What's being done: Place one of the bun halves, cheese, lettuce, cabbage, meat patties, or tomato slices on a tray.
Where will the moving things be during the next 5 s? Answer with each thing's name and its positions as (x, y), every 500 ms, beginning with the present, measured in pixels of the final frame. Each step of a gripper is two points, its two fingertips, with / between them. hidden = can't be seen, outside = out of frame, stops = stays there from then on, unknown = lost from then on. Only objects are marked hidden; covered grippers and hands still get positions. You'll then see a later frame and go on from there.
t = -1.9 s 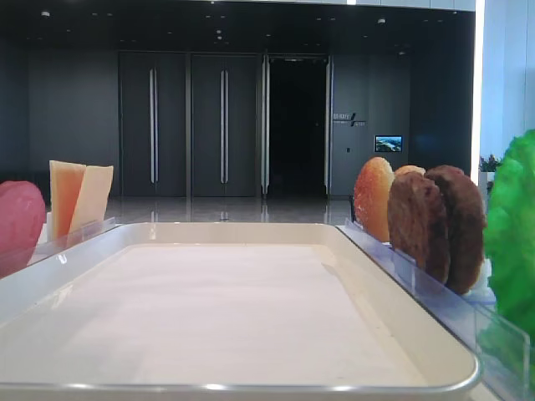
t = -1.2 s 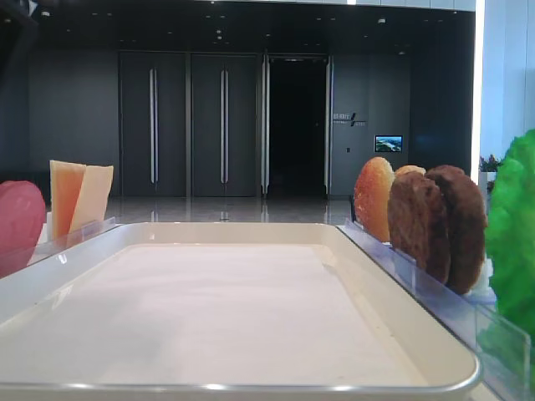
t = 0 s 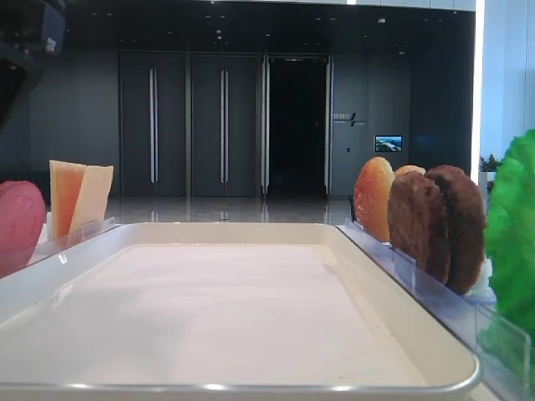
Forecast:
toasted bun half: hidden hidden hidden hidden hidden (16, 98) (87, 160) (159, 223) (208, 261) (224, 264) (214, 281)
robot's left gripper: outside outside outside outside outside outside (54, 80)/(75, 66) (162, 173)/(179, 160) (185, 253)/(201, 243) (192, 253)/(207, 243) (145, 270)/(230, 216)

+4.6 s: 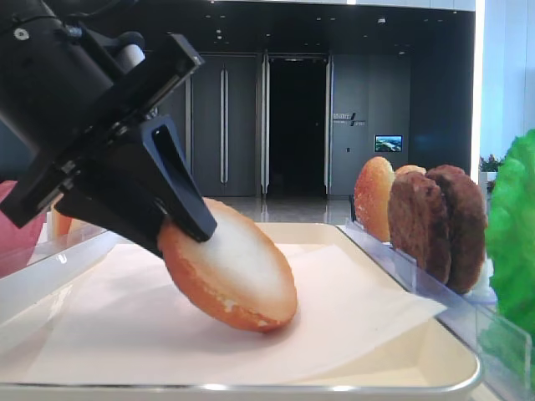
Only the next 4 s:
toasted bun half: (227, 264) (211, 286) (195, 307) (186, 319) stops
white paper liner: (224, 309) (219, 310) (214, 311) stops
robot's left gripper: (189, 255)/(210, 241) (138, 255)/(225, 200) (95, 169)/(186, 125) outside/(35, 79) outside outside stops

